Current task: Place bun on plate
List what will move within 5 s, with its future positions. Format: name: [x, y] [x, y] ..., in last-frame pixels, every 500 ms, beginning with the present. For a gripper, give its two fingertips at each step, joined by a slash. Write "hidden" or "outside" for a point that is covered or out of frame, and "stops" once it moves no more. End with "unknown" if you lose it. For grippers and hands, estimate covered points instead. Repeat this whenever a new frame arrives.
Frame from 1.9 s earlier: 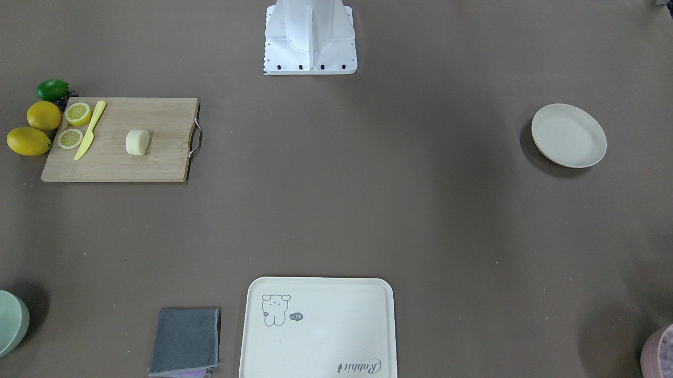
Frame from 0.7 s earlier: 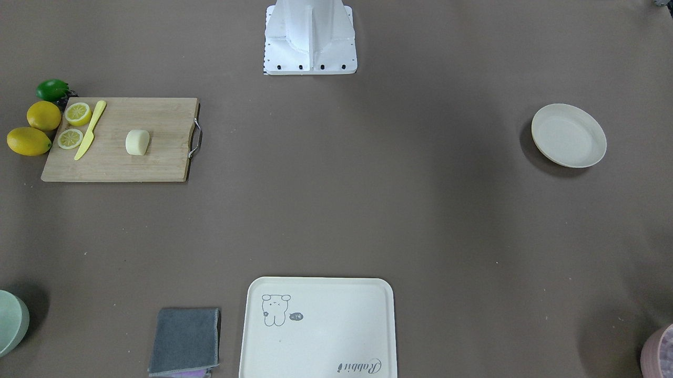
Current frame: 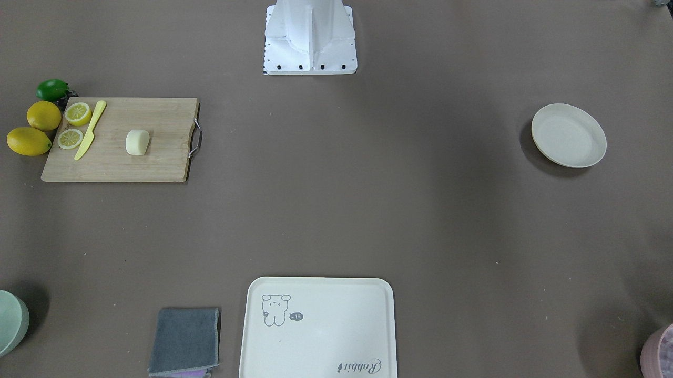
round cream plate: [569, 135] [569, 135] [569, 135] [569, 135] [569, 135] [569, 135] [569, 139] [569, 148] [569, 156] [544, 173] [486, 202]
robot's left gripper: outside outside outside/[645, 168] [642, 174]/[607, 165] [620, 171]/[590, 161] [615, 163]/[588, 152] [611, 157]/[592, 149] [600, 152]/[599, 151] [605, 153]/[604, 152] [602, 182]/[600, 181] [546, 204]/[544, 204]

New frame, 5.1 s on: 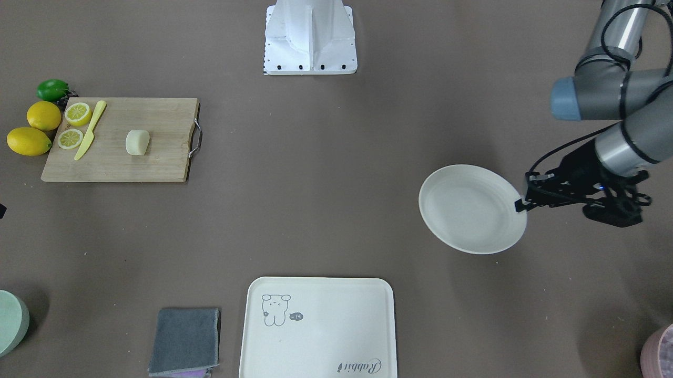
round cream plate: [473, 209] [420, 199] [366, 190] [312, 180] [313, 186] stops
robot's left gripper: [523, 207]/[521, 207] [430, 204]/[429, 204] [373, 186]/[372, 186] [352, 176]/[351, 176] [366, 179]/[341, 173] [422, 197]/[385, 185] [513, 212]/[472, 196] [566, 224]/[521, 208] [568, 225]/[523, 208] [563, 225]/[518, 207] [568, 229]/[522, 212]
robot's right gripper: outside [4, 217]/outside [15, 216]/outside [14, 216]/outside [27, 218]/outside [81, 208]/[32, 217] [106, 196]/[60, 204] [105, 174]/[63, 181] [125, 161]/[85, 161] [147, 145]/[110, 144] [152, 141]/[115, 139]

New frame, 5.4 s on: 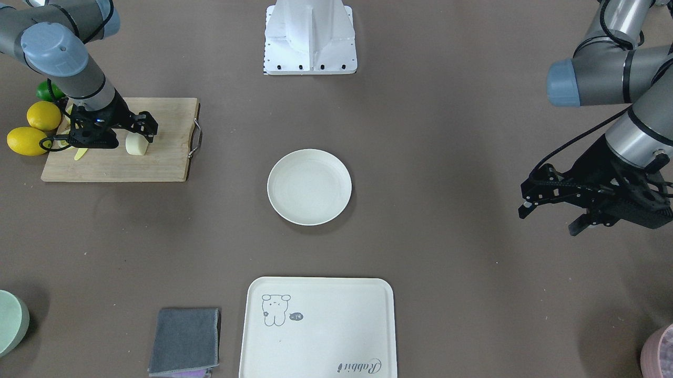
small pale bun: [138, 142] [137, 144] [150, 147] [193, 154] [237, 160] [283, 166] [301, 172] [309, 177] [303, 187] [297, 195] [302, 196]
robot's left gripper: [569, 231]/[522, 215] [572, 230]/[526, 214] [578, 230]/[531, 216] [591, 223]/[543, 208] [611, 217]/[563, 204] [619, 215]/[572, 204] [631, 212]/[584, 202] [637, 210]/[590, 201] [637, 210]/[590, 201] [637, 210]/[590, 201] [647, 210]/[600, 202]
robot's right gripper: [153, 140]/[117, 139] [150, 142]/[126, 141] [136, 146]/[131, 146] [175, 153]/[170, 154] [248, 160]/[244, 162] [288, 168]/[285, 169] [305, 167]/[302, 169] [312, 178]/[309, 179] [321, 177]/[300, 186] [330, 169]/[294, 184] [321, 176]/[283, 192]

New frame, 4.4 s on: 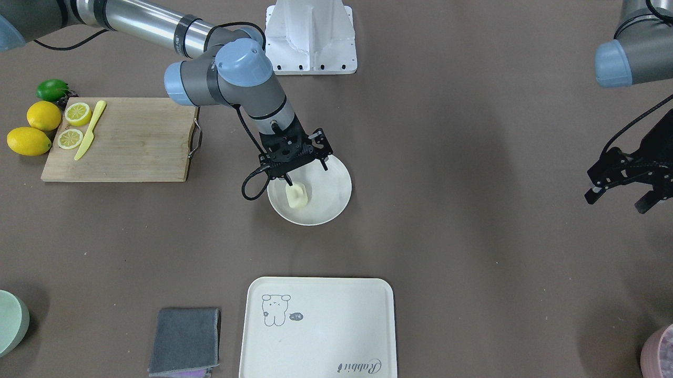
robot's left gripper: [637, 210]/[590, 201] [641, 210]/[594, 202] outside/[653, 198] outside outside outside outside outside outside outside outside
robot's right gripper: [329, 169]/[294, 185] [326, 173]/[288, 189] [274, 197]/[232, 212] [181, 212]/[132, 229] [52, 212]/outside outside outside outside outside outside outside

